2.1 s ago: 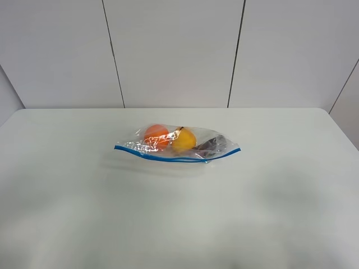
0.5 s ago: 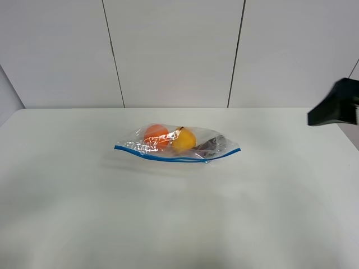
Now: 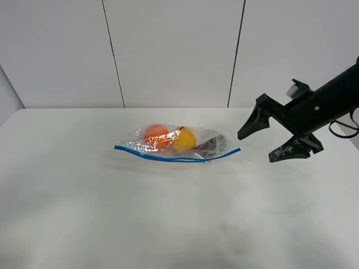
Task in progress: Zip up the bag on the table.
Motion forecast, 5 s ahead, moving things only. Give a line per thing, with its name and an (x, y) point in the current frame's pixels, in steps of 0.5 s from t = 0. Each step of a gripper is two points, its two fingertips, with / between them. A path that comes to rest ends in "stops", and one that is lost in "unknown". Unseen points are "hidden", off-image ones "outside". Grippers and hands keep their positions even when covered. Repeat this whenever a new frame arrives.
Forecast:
left gripper: outside outside outside outside outside outside outside outside outside (49, 64)/(63, 119) (129, 87)/(139, 140)
right gripper: (238, 137)/(270, 159) (218, 146)/(236, 169) (223, 151)/(231, 161) (225, 153)/(228, 158) (224, 153)/(227, 157) (221, 149)/(223, 153) (218, 143)/(219, 148) (218, 142)/(219, 147) stops

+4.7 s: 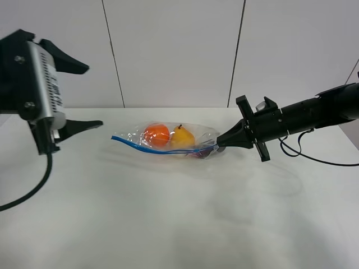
clear zip bag of fruit with blue zipper: (173, 140) (173, 140) (173, 140) (173, 140) (173, 140) (173, 140) (176, 139) (178, 136) stops
left gripper: (89, 68)/(103, 123) (152, 98)/(159, 149) (205, 125)/(207, 170) (207, 132)/(209, 162) (205, 138)/(206, 156) (203, 145)/(203, 150) (189, 139)/(189, 142) (162, 127)/(163, 130) (137, 114)/(138, 117) (125, 109)/(125, 111) (116, 106)/(117, 112)
right gripper: (217, 141)/(218, 145) (217, 140)/(218, 145) (216, 139)/(218, 144) (216, 139)/(218, 143) (216, 139)/(217, 143) (216, 138)/(217, 143) (215, 137)/(217, 142) (215, 136)/(216, 140) (213, 134)/(214, 139) (214, 136)/(215, 140) (215, 137)/(217, 142)

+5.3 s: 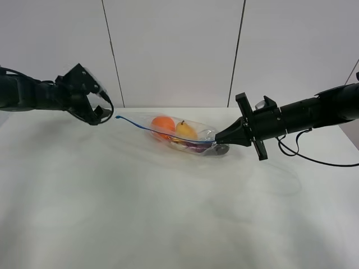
left gripper: (108, 99)/(111, 113) (110, 84)/(107, 89) (119, 94)/(102, 102) (96, 122)/(67, 126) (67, 134)/(30, 135) (42, 171)/(16, 172) (6, 231)/(2, 231) outside outside outside outside
right gripper: (215, 138)/(217, 142) (215, 138)/(217, 142) (215, 138)/(217, 142) (215, 138)/(217, 142) (215, 138)/(217, 142) (215, 138)/(217, 142) (215, 138)/(217, 142) (215, 138)/(217, 142) (215, 138)/(217, 142) (215, 138)/(218, 144) (235, 129)/(260, 141)

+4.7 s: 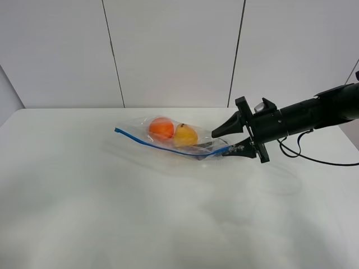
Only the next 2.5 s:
right gripper: (212, 135)/(222, 154) (248, 126)/(282, 134) (270, 128)/(309, 132) (299, 158)/(339, 160) (333, 209)/(358, 211) (358, 223)/(358, 225)

